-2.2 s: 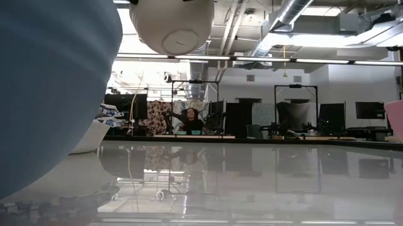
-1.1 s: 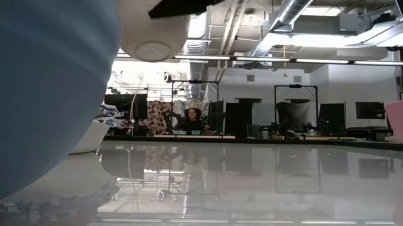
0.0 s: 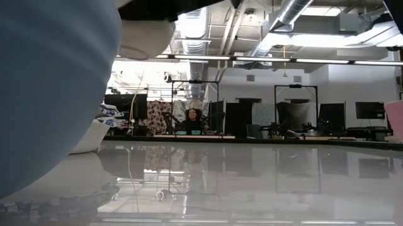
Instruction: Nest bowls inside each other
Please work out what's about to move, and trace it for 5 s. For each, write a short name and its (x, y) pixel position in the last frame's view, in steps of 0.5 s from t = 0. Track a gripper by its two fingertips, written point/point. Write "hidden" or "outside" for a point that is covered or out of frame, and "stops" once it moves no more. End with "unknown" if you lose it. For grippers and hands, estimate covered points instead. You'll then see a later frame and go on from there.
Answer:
white bowl: (135, 26) (99, 45) hidden hidden hidden hidden hidden hidden hidden hidden hidden
robot's right gripper: (117, 18)/(117, 18) (66, 15)/(66, 16) (29, 46)/(30, 47) (26, 44)/(27, 46) outside (56, 51)/(57, 51) (55, 52)/(55, 52) (38, 40)/(38, 40) (40, 63)/(40, 63) (78, 7)/(78, 6) outside

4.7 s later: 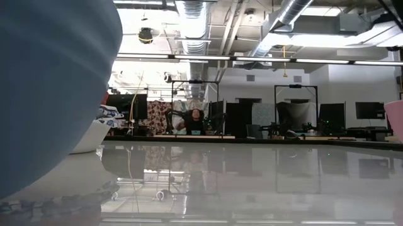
robot's left gripper: outside (58, 13)/outside outside outside outside outside outside outside outside outside outside
robot's right gripper: outside outside outside (302, 25)/(295, 26) (294, 19)/(286, 22) (291, 17)/(283, 20) (290, 19)/(282, 22) (287, 17)/(280, 20) (287, 17)/(280, 20) (268, 2)/(261, 7) outside

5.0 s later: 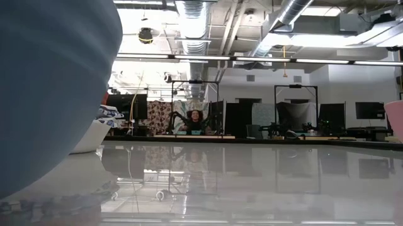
orange bowl: hidden hidden (119, 23) (130, 26) (136, 45) (142, 63) (149, 50) (154, 43) (159, 42) (154, 31) (142, 15)
robot's left gripper: outside (100, 27)/(100, 27) (118, 34)/(118, 34) (129, 35)/(129, 35) (132, 37)/(132, 37) (138, 58)/(138, 58) (150, 44)/(150, 44) (152, 41)/(152, 41) (160, 36)/(159, 35) (149, 9)/(144, 2) outside
robot's right gripper: outside outside outside outside outside (167, 26)/(158, 19) (177, 39)/(166, 31) (183, 45)/(175, 39) (183, 42)/(182, 42) (184, 44)/(183, 43) (130, 11)/(130, 10)

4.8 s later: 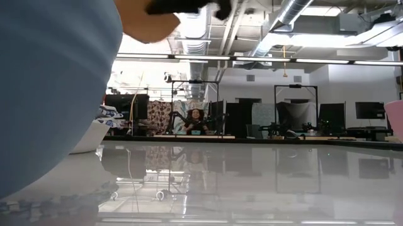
orange bowl: (142, 15) hidden hidden (91, 55) (89, 62) hidden hidden hidden hidden hidden hidden
robot's left gripper: outside outside outside outside outside outside outside (110, 8)/(110, 1) (107, 15)/(107, 15) (99, 11)/(99, 11) (96, 22)/(96, 22)
robot's right gripper: (152, 16)/(152, 16) (97, 34)/(96, 33) (75, 40)/(75, 39) (77, 30)/(76, 30) (84, 35)/(83, 35) (75, 39)/(73, 39) (82, 31)/(75, 31) outside outside outside outside

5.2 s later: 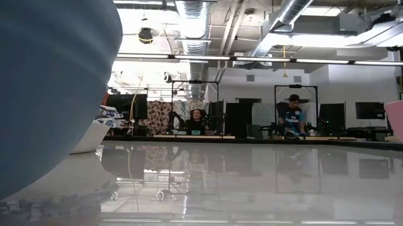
robot's left gripper: (95, 23)/(95, 23) (92, 38)/(92, 38) (97, 22)/(97, 22) outside outside outside outside outside outside (136, 4)/outside (135, 7)/outside
robot's right gripper: outside outside outside (253, 1)/(253, 2) (254, 1)/(254, 2) (263, 0)/(262, 1) outside (275, 15)/(271, 21) (284, 74)/(284, 77) (328, 98)/(332, 101) (379, 92)/(379, 96)

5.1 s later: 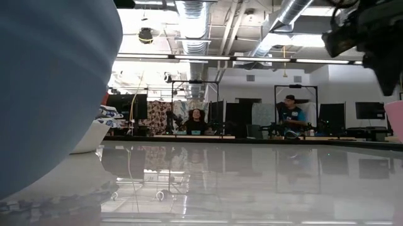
pink bowl: (402, 124) (402, 124) (402, 124) (402, 124) (367, 126) (314, 125) (305, 124) (295, 123) stops
robot's left gripper: (134, 1)/outside (137, 1)/outside (138, 1)/outside (137, 2)/outside (141, 14)/(138, 4) (136, 49)/(135, 42) (135, 57)/(135, 49) (134, 62)/(134, 55) stops
robot's right gripper: (390, 90)/(389, 95) outside outside outside (385, 132)/(385, 132) (304, 123)/(304, 123) (294, 129)/(294, 129) (284, 125)/(284, 125) stops

